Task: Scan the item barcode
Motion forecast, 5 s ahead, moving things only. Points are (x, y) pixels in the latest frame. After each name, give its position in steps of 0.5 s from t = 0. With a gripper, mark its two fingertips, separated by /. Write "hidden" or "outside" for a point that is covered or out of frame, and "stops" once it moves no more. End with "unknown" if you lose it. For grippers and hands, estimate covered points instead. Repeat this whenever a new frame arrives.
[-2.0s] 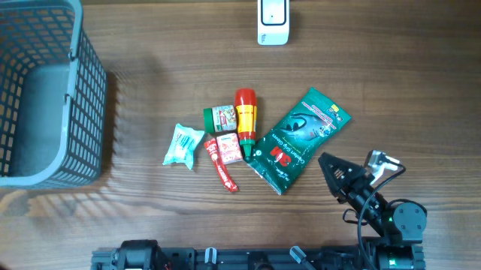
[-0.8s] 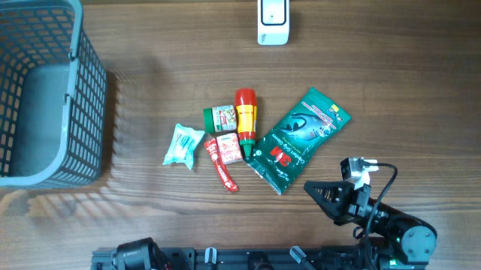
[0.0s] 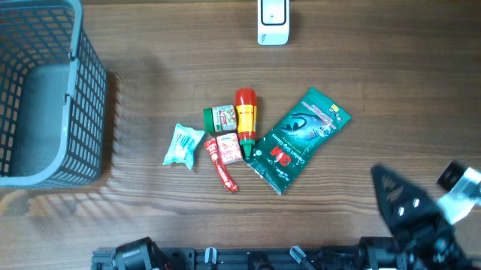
small jar with green lid: (220, 119) (220, 119) (220, 119) (220, 119) (220, 119) hidden (218, 121) (221, 125) (221, 142) (215, 156) (200, 146)
robot's left gripper: outside outside outside outside outside outside outside outside outside outside/(11, 268) outside/(41, 197)
robot's right gripper: (377, 157)/(377, 157) (280, 79)/(285, 81) (219, 92)/(254, 89) (206, 111)/(240, 105) (204, 113)/(237, 107) (198, 124)/(231, 118) (199, 128)/(228, 123) (209, 132)/(238, 128) (215, 158)/(243, 153) (208, 168)/(228, 169) (194, 149)/(206, 165)

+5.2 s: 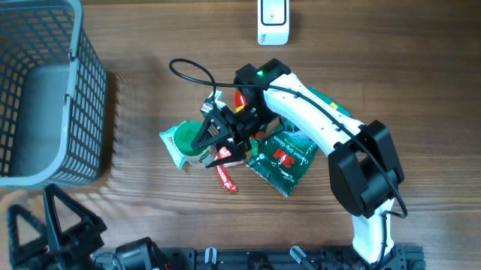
small jar with green lid: (195, 143) (194, 143) (203, 132) (216, 118) (217, 122) (219, 126) (223, 120) (234, 86) (250, 39) (259, 11) hidden
robot's left gripper: (13, 201)/(47, 181) (58, 169)/(89, 167) (87, 170)/(124, 161) (118, 159)/(147, 145) (124, 161)/(151, 146) (131, 176)/(157, 158) (133, 181)/(158, 162) stops
robot's right gripper: (193, 148)/(204, 164) (193, 147)/(203, 162) (201, 133)/(211, 151) (212, 121)/(221, 140) (212, 124)/(223, 142) (214, 129)/(227, 146) (219, 136)/(236, 138) (220, 91)/(240, 84) (246, 35)/(274, 27) (255, 20)/(283, 14) (297, 12)/(327, 11)

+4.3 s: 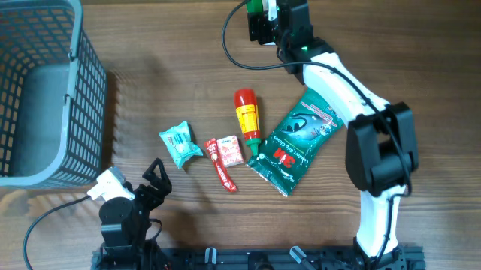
robot's right gripper: (249, 13)/(279, 6) (272, 16)/(300, 12) (378, 8)/(409, 15) (446, 58)/(473, 72) (476, 76)/outside (470, 35)/outside (334, 46)/(362, 69) (246, 99)/(281, 90) (236, 110)/(266, 96) (239, 115)/(260, 104) (243, 116)/(261, 111)

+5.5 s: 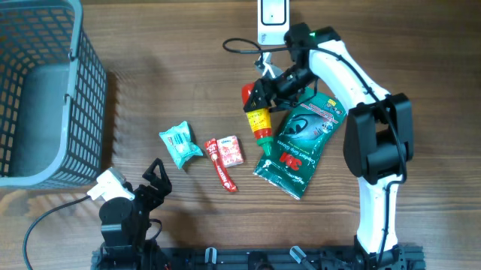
red sauce bottle with yellow label and green cap: (257, 117) (249, 116) (247, 118) (241, 119) (241, 119) (242, 120) (247, 122) (251, 121) (251, 106) (247, 92) (248, 92)
robot's right gripper: (245, 109)/(256, 111) (237, 115)/(243, 108) (235, 116)/(254, 107) (229, 117)/(255, 108) (213, 112)/(243, 94) (231, 113)/(254, 102) (234, 115)/(251, 107) (240, 125)/(256, 122) (239, 89)/(245, 100) (236, 79)/(243, 100) (237, 82)/(244, 103)

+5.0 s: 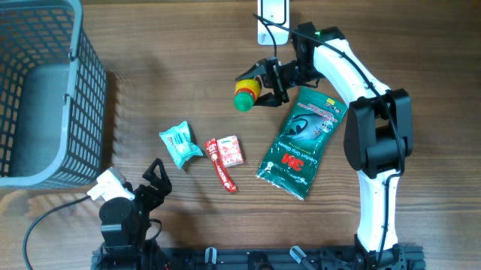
red sauce bottle with yellow label and green cap: (248, 92) (248, 91) (250, 96) (251, 116) (253, 110) (272, 74) (272, 32) (333, 40) (411, 62) (465, 82) (465, 90)
robot's right gripper: (237, 82)/(244, 103) (236, 79)/(243, 102) (238, 79)/(242, 101) (236, 108)/(247, 124) (248, 110)/(263, 121) (267, 60)/(279, 72) (271, 8)/(283, 20) (272, 4)/(284, 18) (396, 32)/(408, 48) outside (473, 69)/outside

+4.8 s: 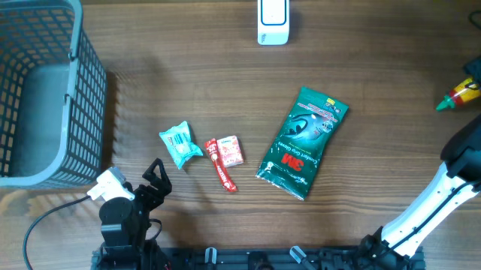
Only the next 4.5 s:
green 3M gloves packet: (303, 143) (303, 143) (303, 143) (303, 143) (303, 143) (300, 139) (297, 133) (304, 133) (300, 130) (275, 148)
robot's right gripper: (478, 70)/outside (453, 65)/(475, 92) (421, 24)/(444, 58) (283, 95)/(316, 109) (280, 131)/(311, 145) (285, 136)/(308, 143) (285, 132)/(304, 136) (276, 123)/(309, 126) (284, 125)/(302, 127) (264, 151)/(265, 151)

